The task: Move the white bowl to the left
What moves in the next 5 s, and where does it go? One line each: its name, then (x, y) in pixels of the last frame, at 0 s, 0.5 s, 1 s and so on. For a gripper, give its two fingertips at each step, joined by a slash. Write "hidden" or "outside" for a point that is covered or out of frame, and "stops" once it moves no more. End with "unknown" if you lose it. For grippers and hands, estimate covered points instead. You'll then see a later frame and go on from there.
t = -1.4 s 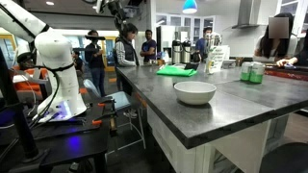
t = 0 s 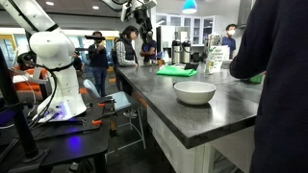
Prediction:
white bowl: (195, 92) (195, 92) (195, 92) (195, 92) (195, 92) (195, 92) (195, 92) (195, 93) (196, 92) (194, 85) (183, 75)
gripper: (151, 40)/(146, 45) (160, 60)/(154, 62) (167, 72)/(161, 73) (178, 80)/(170, 80) (179, 81)/(171, 81) (179, 82)/(171, 81) (182, 82)/(174, 82) (192, 89)/(186, 89) (191, 90)/(191, 90) (184, 83)/(183, 83) (172, 71)/(172, 72)

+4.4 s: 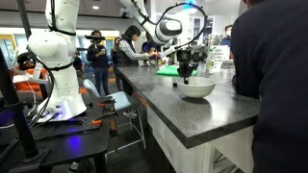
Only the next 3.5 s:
white bowl: (196, 87) (185, 77) (175, 69) (172, 71) (170, 73) stops
gripper: (186, 85)/(186, 85) (174, 73)/(173, 73) (165, 70)/(164, 70) (159, 73)/(158, 74) (161, 75)/(160, 75) (166, 72)/(158, 75) (165, 67)/(154, 69) (171, 57)/(159, 59)

